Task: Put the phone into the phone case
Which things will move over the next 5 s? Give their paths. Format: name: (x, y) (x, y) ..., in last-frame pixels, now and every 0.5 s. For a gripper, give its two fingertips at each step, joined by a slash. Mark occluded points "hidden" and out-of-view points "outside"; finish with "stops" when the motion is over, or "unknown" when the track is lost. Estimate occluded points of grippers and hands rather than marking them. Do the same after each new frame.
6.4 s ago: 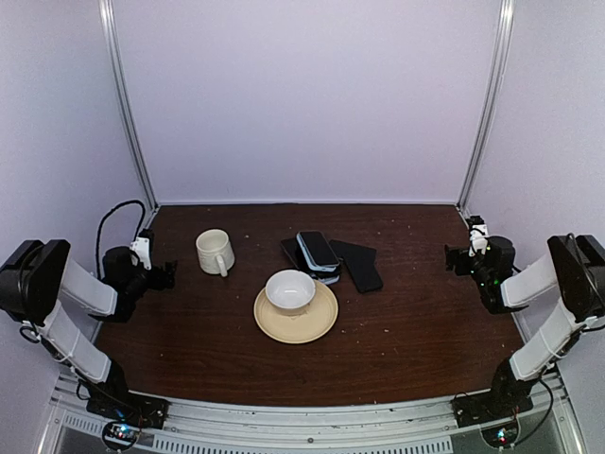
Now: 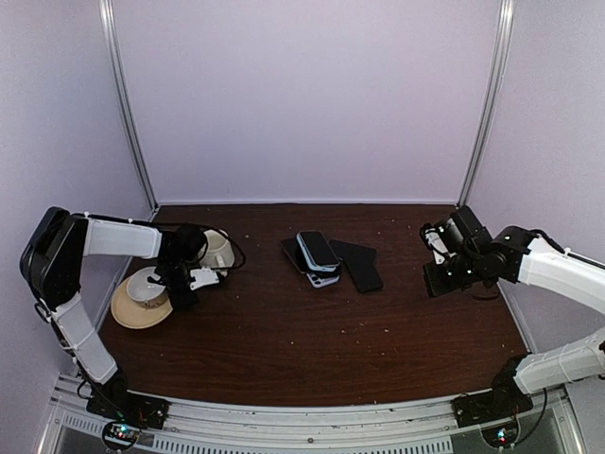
black phone: (363, 272) (363, 272) (363, 272) (363, 272) (362, 272) (364, 275) (365, 286) (349, 312) (326, 343) (323, 354) (323, 354)
left gripper: (176, 307)/(193, 305) (184, 292)/(202, 284) (192, 277)/(211, 264) (200, 262)/(220, 243) (201, 260)/(222, 241) (201, 261)/(223, 242) (202, 262)/(224, 244) stops
right gripper: (430, 296)/(424, 268) (405, 289)/(408, 268) (380, 282)/(391, 269) (355, 274)/(374, 269) (351, 281)/(373, 280) (356, 290)/(379, 289) (365, 304)/(387, 299) (358, 333)/(377, 322) (343, 362)/(356, 342) (342, 370)/(351, 347) (336, 358)/(345, 339)

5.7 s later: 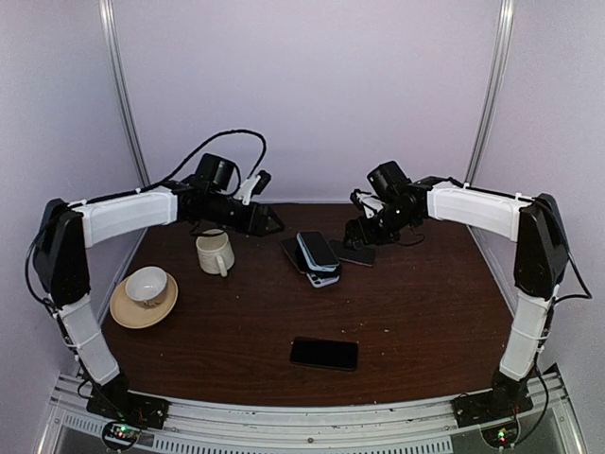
left gripper: (277, 233)/(285, 226) (292, 249)/(301, 240) (300, 259)/(309, 250) (303, 264)/(311, 256) (301, 266)/(308, 256) (289, 256)/(299, 246) (289, 255)/(299, 248) (291, 256)/(301, 250) (291, 257)/(302, 251) (291, 263)/(302, 255) (291, 264)/(301, 255)
right gripper: (347, 248)/(349, 233) (339, 245)/(343, 231) (335, 244)/(340, 230) (333, 245)/(339, 231) (329, 246)/(335, 232) (322, 245)/(329, 233) (320, 245)/(328, 234) stops

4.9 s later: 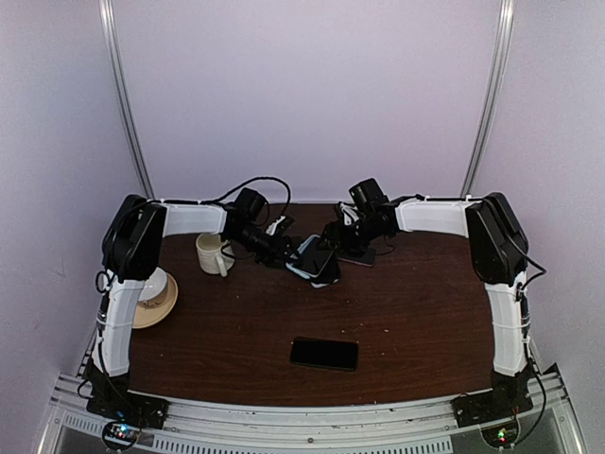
light blue phone case: (309, 256) (309, 256) (309, 256) (309, 255) (311, 254) (310, 251) (313, 234) (318, 222) (314, 209) (314, 201) (318, 210)
left gripper: (291, 265)/(302, 256) (287, 256)/(299, 246) (287, 259)/(297, 249) (287, 263)/(295, 253) (288, 255)/(299, 246) (285, 255)/(303, 244) (289, 242)/(308, 231) (289, 233)/(309, 220) (284, 223)/(304, 207) (280, 219)/(299, 198) (283, 223)/(303, 203)
right gripper: (318, 247)/(326, 236) (318, 248)/(326, 236) (318, 250)/(325, 239) (319, 251)/(325, 239) (325, 245)/(329, 233) (326, 237)/(331, 227) (333, 227)/(338, 219) (332, 210)/(338, 205) (331, 208)/(335, 204) (329, 194)/(332, 190) (327, 201)/(330, 196)

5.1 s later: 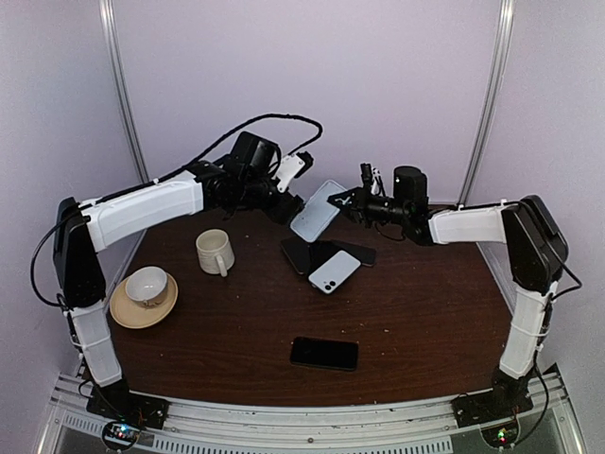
black phone: (323, 354) (323, 354) (323, 354) (323, 354) (323, 354) (323, 354) (323, 354) (323, 354) (324, 353) (325, 338) (317, 296)
light blue phone case: (319, 211) (367, 263) (389, 325) (381, 342) stops
left gripper: (284, 223)/(303, 203) (266, 242)/(287, 225) (254, 265)/(276, 252) (251, 269)/(273, 255) (251, 269)/(273, 255) (247, 264)/(269, 252) (243, 259)/(265, 248) (241, 258)/(264, 248) (241, 258)/(264, 248) (243, 259)/(265, 250) (256, 260)/(269, 252)
right gripper: (327, 201)/(330, 197) (370, 250)/(372, 244) (387, 312)/(388, 305) (383, 330)/(382, 323) (387, 333)/(382, 326) (361, 345)/(361, 333) (334, 357)/(339, 340) (328, 366)/(335, 345) (336, 369)/(342, 344) (338, 356)/(343, 331) (329, 317)/(334, 290)

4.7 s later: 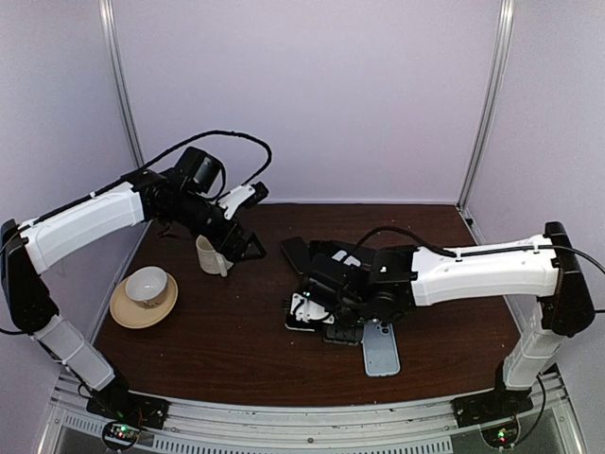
black phone: (322, 320) (313, 276) (304, 278) (302, 278) (300, 266) (291, 203) (288, 154) (291, 138) (293, 134) (294, 133) (310, 150)
left gripper: (245, 261)/(266, 253) (265, 258)/(271, 252) (273, 259)/(279, 253) (273, 272)/(280, 265) (273, 265)/(280, 257) (267, 224)/(274, 213) (265, 191)/(270, 179) (269, 178)/(270, 165) (272, 174)/(271, 161) (274, 172)/(273, 160) (289, 193)/(264, 169)
right gripper: (337, 341)/(342, 315) (322, 295)/(326, 268) (315, 298)/(320, 269) (314, 298)/(319, 270) (312, 283)/(316, 256) (299, 199)/(304, 183) (286, 139)/(291, 130) (273, 134)/(278, 126) (265, 141)/(269, 132) (266, 137)/(271, 128) (285, 157)/(290, 148)

